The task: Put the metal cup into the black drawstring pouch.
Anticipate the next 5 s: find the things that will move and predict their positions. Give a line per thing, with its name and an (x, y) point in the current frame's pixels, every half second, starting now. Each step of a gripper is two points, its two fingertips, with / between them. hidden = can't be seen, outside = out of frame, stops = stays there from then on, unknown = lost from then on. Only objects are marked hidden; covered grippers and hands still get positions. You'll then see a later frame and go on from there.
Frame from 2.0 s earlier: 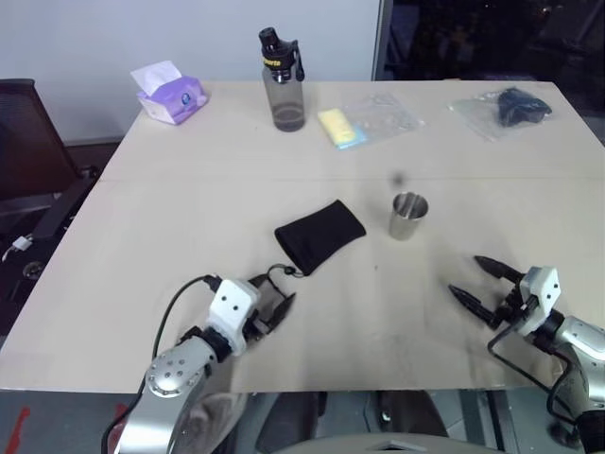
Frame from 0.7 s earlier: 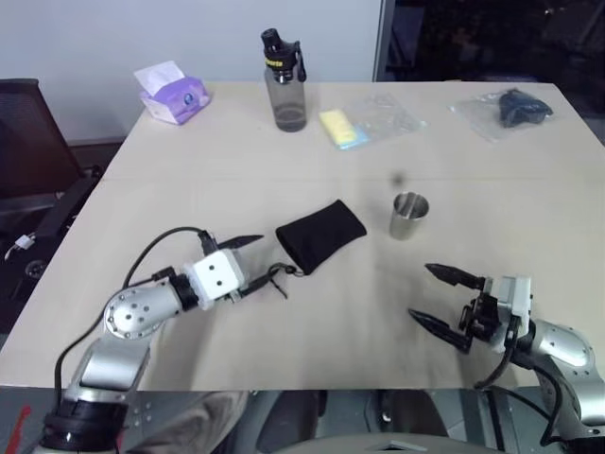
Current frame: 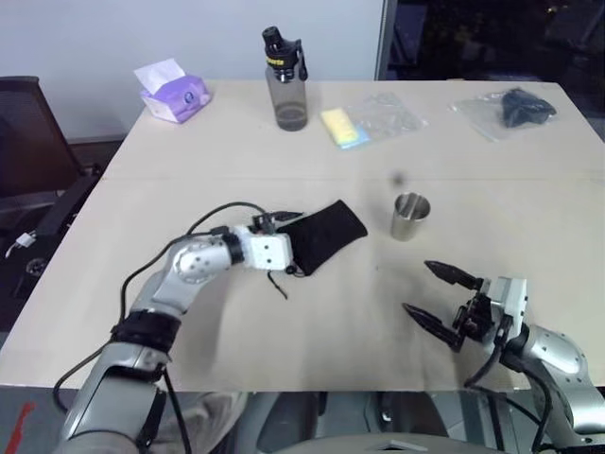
black drawstring pouch: (320, 236) (327, 225) (317, 204) (323, 197) (329, 201) (339, 204) (341, 204) (329, 192) (335, 200) (338, 203) (338, 205)
metal cup: (408, 216) (408, 216) (414, 215) (401, 187) (363, 205) (369, 219) (356, 231) (354, 218) (365, 191) (368, 192) (388, 200)
left gripper: (304, 214)/(310, 242) (310, 219)/(312, 227) (308, 200)/(310, 207) (320, 203)/(323, 209) (326, 203)/(327, 208) (328, 203)/(329, 207) (334, 205)/(335, 209) stops
right gripper: (402, 303)/(423, 261) (389, 264)/(418, 218) (400, 234)/(415, 211) (384, 199)/(396, 190) (350, 222)/(366, 212) (357, 236)/(373, 227) (342, 246)/(358, 238) (336, 226)/(350, 219) (346, 195)/(357, 191) (345, 194)/(357, 192) (368, 203)/(381, 201)

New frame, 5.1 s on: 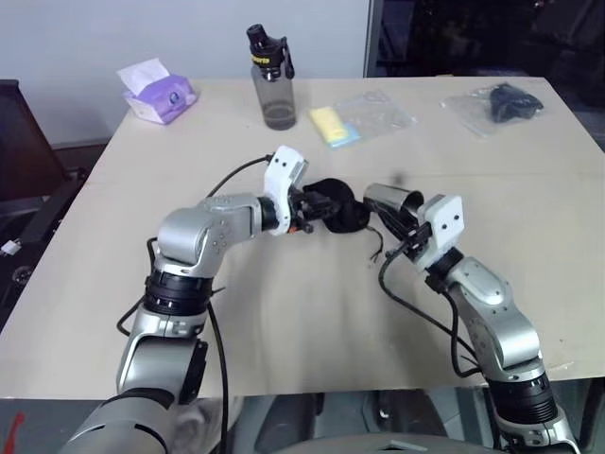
black drawstring pouch: (337, 205) (339, 204) (340, 203) (341, 197) (337, 175) (347, 181) (356, 187) (347, 180) (344, 185) (341, 188) (348, 184)
metal cup: (393, 201) (395, 203) (397, 209) (390, 212) (375, 206) (392, 192) (409, 179) (386, 194) (392, 192) (369, 206) (384, 195)
left gripper: (338, 203)/(338, 208) (344, 211)/(344, 216) (348, 211)/(348, 216) (348, 204)/(348, 209) (356, 196)/(356, 201) (354, 185)/(355, 189) (353, 174)/(354, 178) (356, 171)/(357, 175) stops
right gripper: (374, 205)/(387, 203) (374, 205)/(387, 204) (377, 211)/(389, 211) (370, 216)/(383, 214) (355, 209)/(368, 206) (384, 191)/(393, 188) (413, 173)/(419, 170) (385, 188)/(391, 187) (388, 187)/(394, 184) (362, 204)/(370, 200) (380, 191)/(387, 189)

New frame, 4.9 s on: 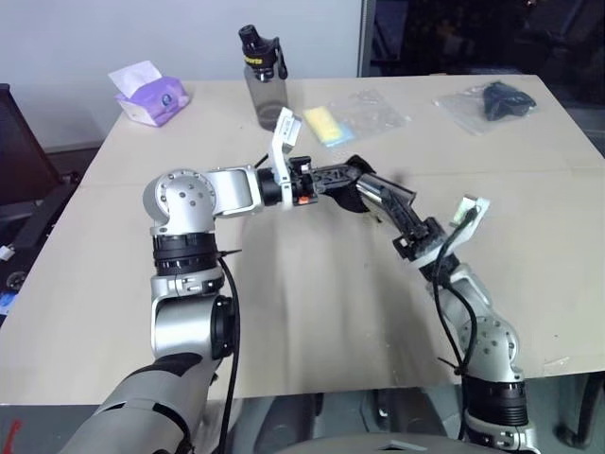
black drawstring pouch: (349, 184) (343, 182) (337, 179) (337, 179) (336, 184) (336, 189) (359, 195) (369, 188) (369, 189) (377, 189) (438, 184)
metal cup: (386, 195) (379, 196) (372, 198) (364, 195) (352, 195) (352, 197) (370, 198) (377, 191) (376, 191) (384, 191) (441, 182)
left gripper: (360, 170)/(361, 174) (361, 172)/(362, 175) (362, 174)/(363, 177) (364, 177)/(365, 181) (364, 181)/(365, 184) (364, 183)/(365, 186) (373, 174)/(374, 178) (375, 162)/(376, 166) (375, 163)/(375, 166) (364, 168)/(366, 171) (329, 175)/(334, 178)
right gripper: (382, 190)/(389, 188) (372, 192)/(379, 190) (362, 194)/(370, 192) (357, 195)/(367, 191) (347, 202)/(358, 197) (345, 204)/(358, 199) (343, 208)/(369, 185) (382, 215)/(408, 193) (396, 229)/(416, 214) (415, 180)/(419, 176) (440, 93)/(446, 88)

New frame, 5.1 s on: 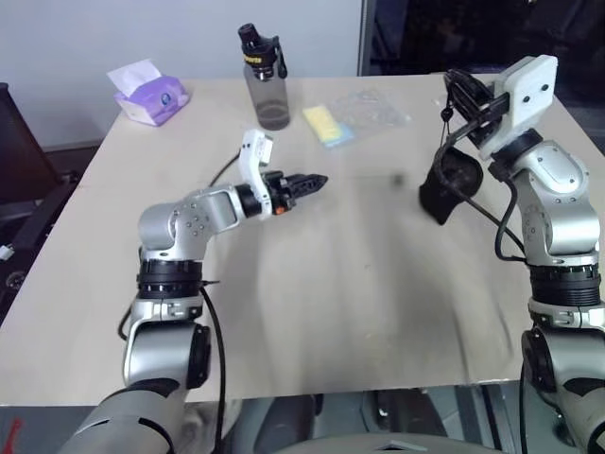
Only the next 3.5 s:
black drawstring pouch: (450, 184) (405, 186) (397, 190) (391, 190) (385, 183) (410, 173) (380, 200) (371, 205)
metal cup: (453, 180) (409, 179) (399, 181) (398, 181) hidden hidden hidden hidden
left gripper: (321, 176)/(328, 179) (394, 137)/(401, 157) (397, 136)/(402, 143) (396, 139)/(399, 145) (381, 150)/(391, 161) (331, 169)/(353, 187) (276, 216)/(297, 233) (256, 254)/(278, 274)
right gripper: (445, 76)/(451, 70) (388, 96)/(393, 90) (375, 106)/(381, 98) (387, 90)/(392, 82) (439, 32)/(444, 26) (419, 54)/(437, 42) (399, 137)/(431, 112) (424, 236)/(451, 205)

